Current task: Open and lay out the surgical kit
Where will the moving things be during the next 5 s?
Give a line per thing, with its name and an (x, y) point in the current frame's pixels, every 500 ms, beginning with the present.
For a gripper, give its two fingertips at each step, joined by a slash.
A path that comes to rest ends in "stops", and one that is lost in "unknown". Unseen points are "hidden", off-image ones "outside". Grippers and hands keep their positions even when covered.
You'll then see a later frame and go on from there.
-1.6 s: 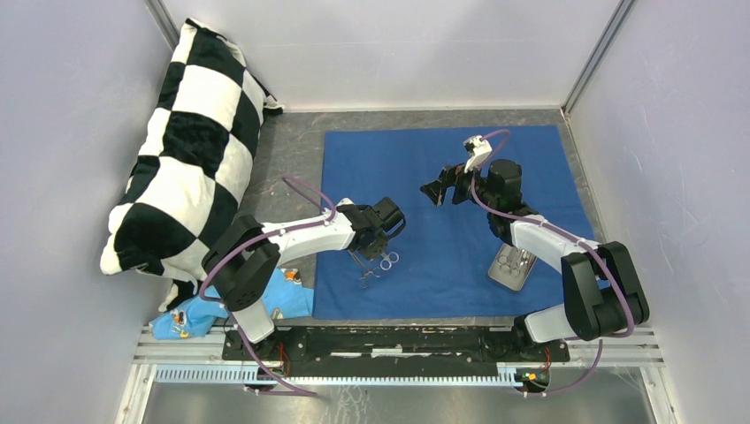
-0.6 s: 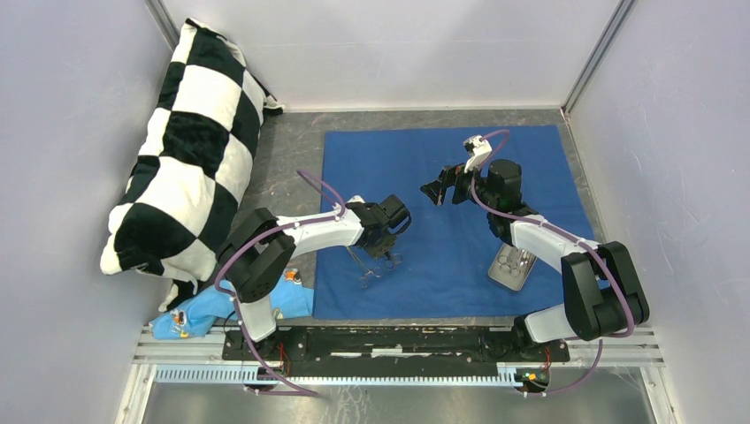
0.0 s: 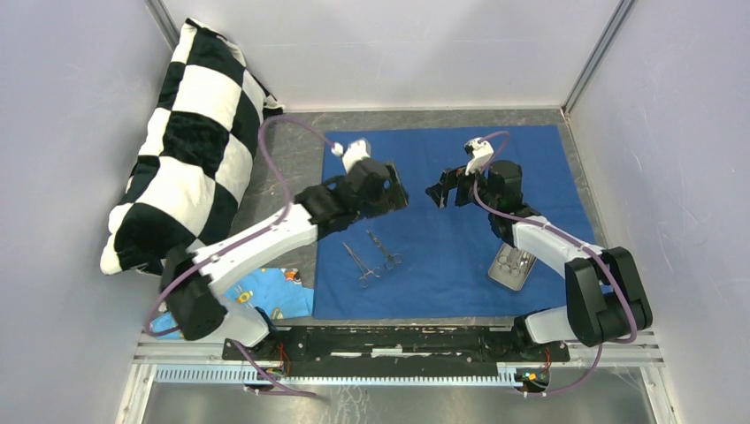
robot's left gripper: (374, 206)/(405, 196) (358, 151)/(393, 161) (353, 153)/(388, 166) (356, 150)/(392, 164) (356, 165)/(390, 180) stops
robot's right gripper: (427, 189)/(451, 180) (475, 215)/(507, 213) (512, 243)/(529, 248) (517, 241)/(526, 244) (514, 246)/(523, 249) (509, 253)/(518, 256) (512, 253)/(514, 254) (520, 253)/(520, 253) (517, 241)/(517, 241) (514, 233)/(517, 233) (518, 237)/(527, 242)

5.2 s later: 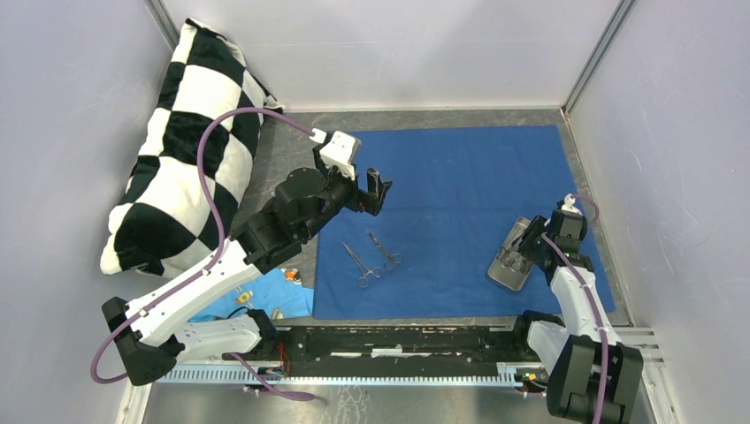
steel surgical scissors: (516, 251) (516, 249) (516, 248) (516, 235) (469, 217) (398, 236) (385, 246) hidden hidden hidden hidden
robot's left gripper: (357, 165)/(390, 180) (358, 166)/(391, 181) (358, 166)/(391, 181) (358, 166)/(391, 181) (358, 167)/(391, 182) (354, 165)/(387, 179) (334, 161)/(370, 171) stops
robot's right gripper: (514, 242)/(523, 248) (507, 242)/(514, 249) (506, 244)/(508, 246) (516, 240)/(516, 240) (466, 220)/(466, 220) (399, 239)/(399, 239) (381, 247)/(381, 247) (387, 247)/(387, 247) (386, 247)/(387, 246) stops

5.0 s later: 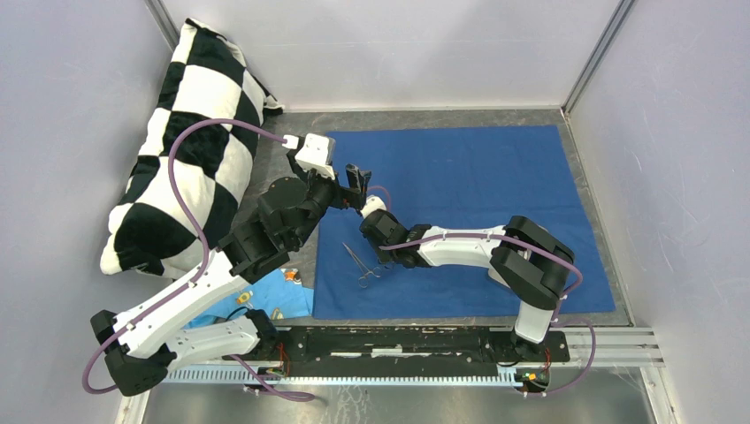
robot's left gripper: (333, 161)/(369, 171) (334, 162)/(370, 171) (335, 162)/(371, 172) (336, 162)/(371, 172) (336, 162)/(372, 172) (337, 162)/(372, 173) (337, 162)/(372, 173) (338, 163)/(373, 173) (362, 134)/(400, 145) (366, 154)/(401, 168) (359, 147)/(395, 160)
robot's right gripper: (380, 248)/(386, 244) (380, 247)/(385, 243) (380, 247)/(385, 245) (382, 246)/(383, 246) (384, 247)/(385, 246) (385, 249)/(386, 248) (385, 250)/(388, 248) (387, 248)/(397, 241) (480, 243)/(498, 242) (515, 253)/(526, 257) (514, 243)/(523, 246)

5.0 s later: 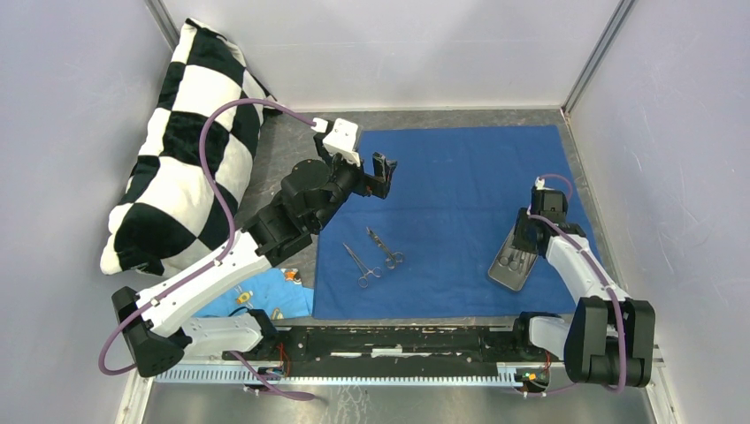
robot's right gripper: (514, 244)/(523, 246) (510, 250)/(517, 252) (513, 251)/(513, 251) (517, 255)/(517, 255) (525, 249)/(525, 249) (509, 254)/(523, 258) (509, 258)/(516, 260) (510, 265)/(514, 266) (518, 264)/(518, 264) (524, 258)/(527, 259) (519, 243)/(522, 244)

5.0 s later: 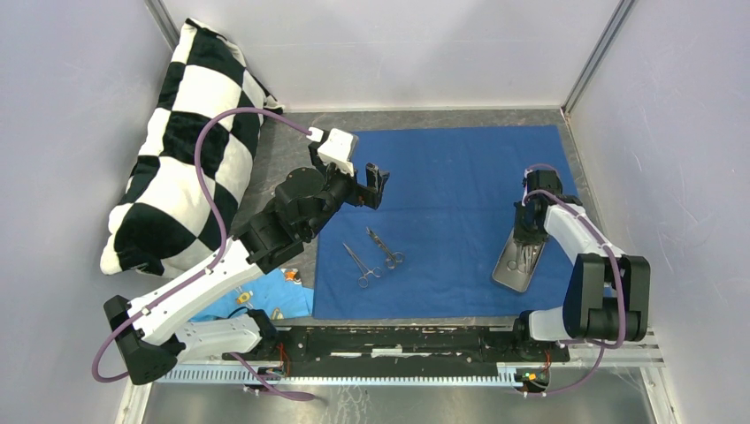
robot's left gripper: (352, 158)/(387, 172) (353, 158)/(388, 173) (354, 158)/(388, 173) (354, 159)/(388, 173) (354, 159)/(388, 173) (355, 159)/(389, 173) (355, 160)/(389, 174) (361, 168)/(395, 183) (368, 173)/(402, 191) (366, 186)/(398, 205) (365, 193)/(396, 212)
robot's right gripper: (519, 243)/(522, 244) (515, 242)/(521, 243) (517, 244)/(522, 246) (520, 242)/(520, 242) (522, 247)/(522, 247) (522, 241)/(523, 242) (513, 248)/(524, 251) (501, 257)/(510, 259) (509, 264)/(512, 264) (512, 268)/(514, 268) (514, 268)/(514, 268)

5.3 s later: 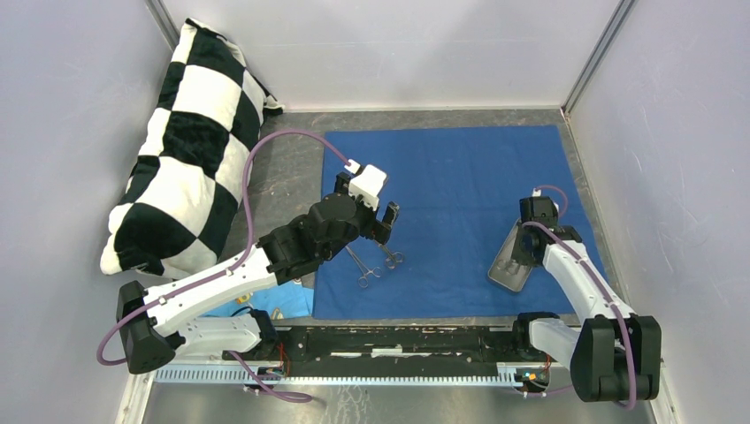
steel surgical scissors: (516, 257) (516, 256) (516, 255) (516, 254) (516, 254) (516, 254) (516, 254) (517, 251) (513, 238) (454, 233) (409, 232)
robot's left gripper: (366, 194)/(396, 213) (366, 194)/(396, 213) (365, 194)/(395, 212) (365, 194)/(395, 212) (365, 194)/(395, 212) (365, 194)/(395, 212) (365, 194)/(395, 212) (365, 194)/(395, 212) (365, 194)/(395, 212) (349, 188)/(382, 204) (328, 183)/(364, 193)
robot's right gripper: (522, 261)/(522, 261) (520, 254)/(525, 256) (514, 248)/(519, 251) (512, 250)/(518, 254) (512, 251)/(518, 256) (512, 256)/(517, 259) (515, 257)/(515, 257) (517, 254)/(517, 254) (523, 236)/(523, 236) (461, 218)/(461, 218) (407, 232)/(407, 232)

